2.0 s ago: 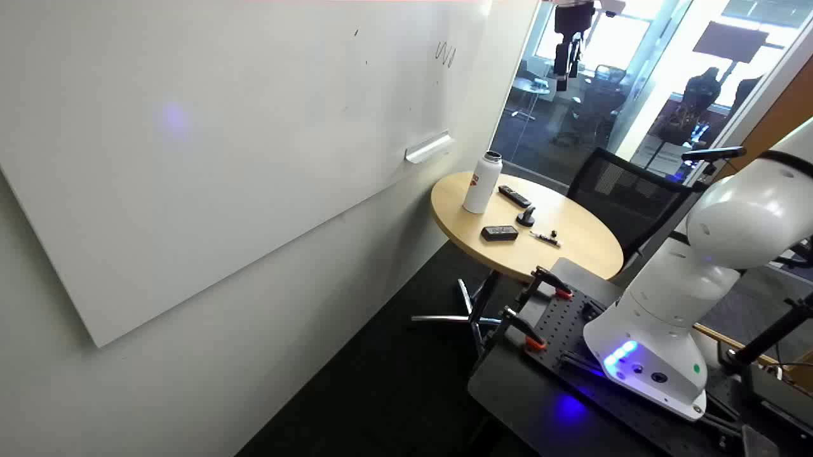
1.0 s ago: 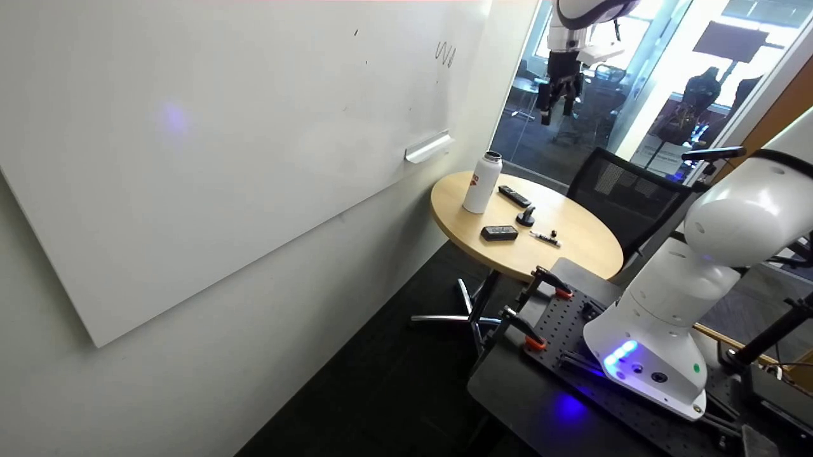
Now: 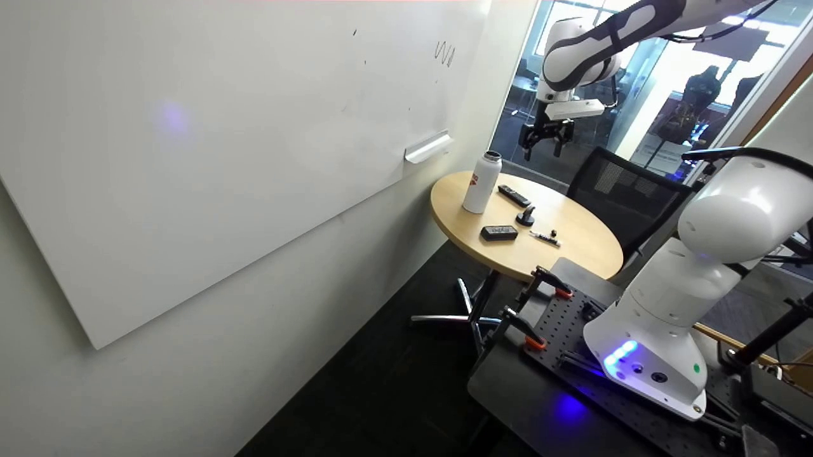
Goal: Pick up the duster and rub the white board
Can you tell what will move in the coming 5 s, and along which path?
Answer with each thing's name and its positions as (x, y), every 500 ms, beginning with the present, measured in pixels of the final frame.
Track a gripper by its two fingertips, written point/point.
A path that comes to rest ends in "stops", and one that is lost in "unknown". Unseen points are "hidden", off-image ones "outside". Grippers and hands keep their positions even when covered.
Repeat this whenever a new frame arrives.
gripper: (554, 156)/(528, 159) (549, 177)/(519, 174) (542, 193)/(514, 186) (533, 199)/(509, 188) (519, 215)/(504, 199) (516, 220)/(501, 204) (515, 224)/(500, 209) (510, 229)/(496, 214) (509, 234)/(494, 219) (507, 235)/(494, 222) (503, 234)/(495, 226)

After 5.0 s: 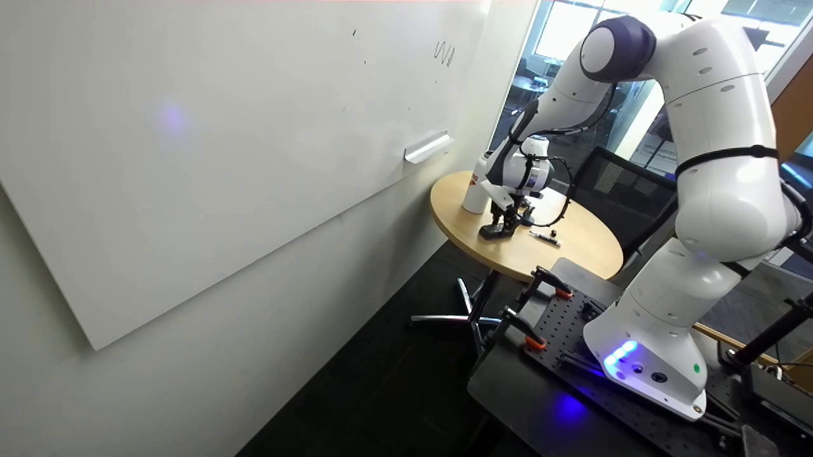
black whiteboard duster: (497, 231) (500, 219) (506, 202) (503, 167) (502, 147) (497, 123) (480, 60) (477, 55) (467, 48) (462, 47) (459, 43)
gripper: (503, 234)/(495, 226) (507, 223)/(499, 214) (515, 206)/(504, 196) (510, 175)/(499, 164) (507, 150)/(497, 138) (500, 131)/(491, 117) (484, 64)/(479, 46) (482, 62)/(476, 44) (471, 52)/(466, 33) (467, 54)/(461, 37) (464, 49)/(458, 33)

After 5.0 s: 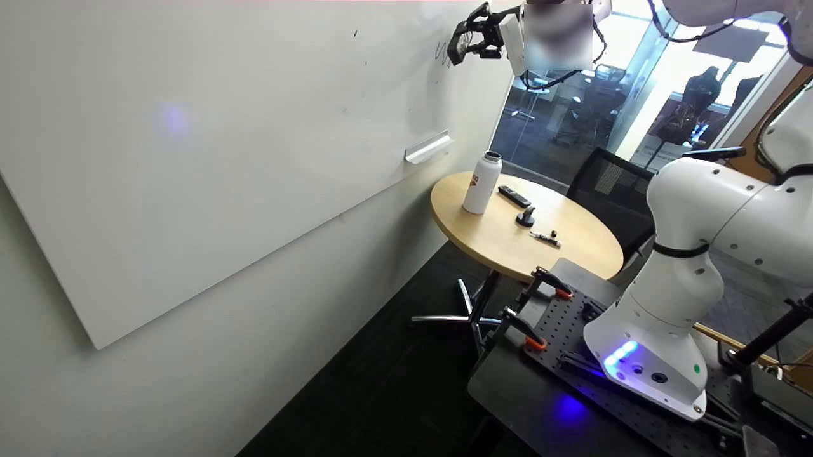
gripper: (464, 49)/(458, 33) (453, 44)/(448, 30) (452, 43)/(448, 30) (454, 66)/(449, 55) (455, 68)/(450, 57) (448, 39)/(446, 25) (446, 41)/(443, 28) (450, 67)/(446, 56) (454, 76)/(449, 66) (455, 61)/(451, 50) (451, 41)/(447, 30)

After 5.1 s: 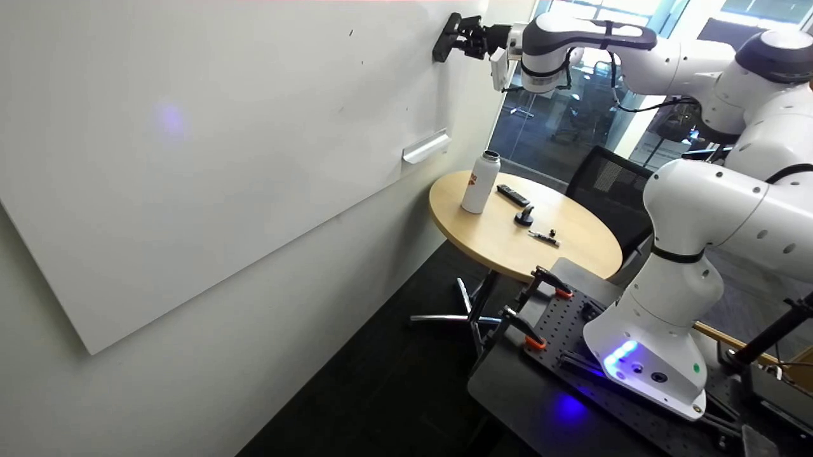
black whiteboard duster: (447, 37) (446, 56) (446, 77) (471, 93) (490, 110) (498, 121) (515, 154) (533, 187) (546, 206) (531, 215) (507, 223)
gripper: (450, 42)/(446, 31) (447, 52)/(443, 41) (450, 82)/(444, 73) (475, 94)/(467, 88) (497, 109)/(487, 107) (501, 118)/(491, 117) (521, 154)/(510, 153) (540, 190)/(529, 188) (552, 205)/(540, 204) (545, 219)/(532, 217) (512, 224)/(500, 221)

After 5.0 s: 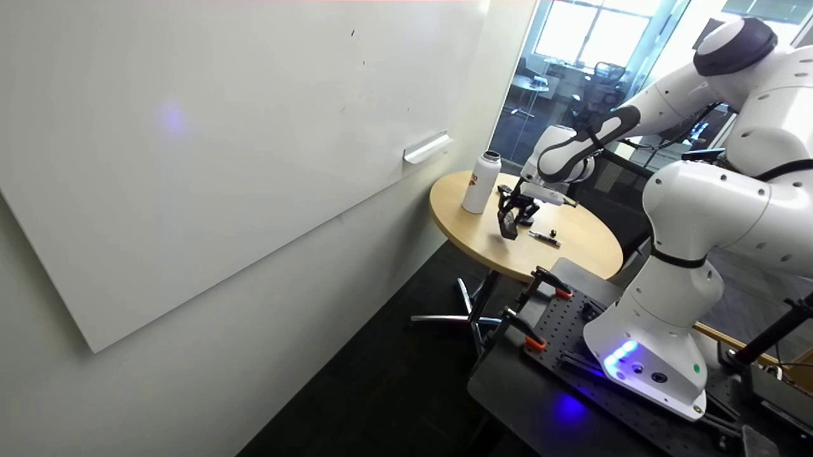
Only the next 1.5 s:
black whiteboard duster: (507, 223) (494, 222) (486, 225) (486, 225)
gripper: (512, 224)/(500, 221) (503, 220)/(489, 216) (517, 208)/(496, 205) (533, 181)/(515, 179)

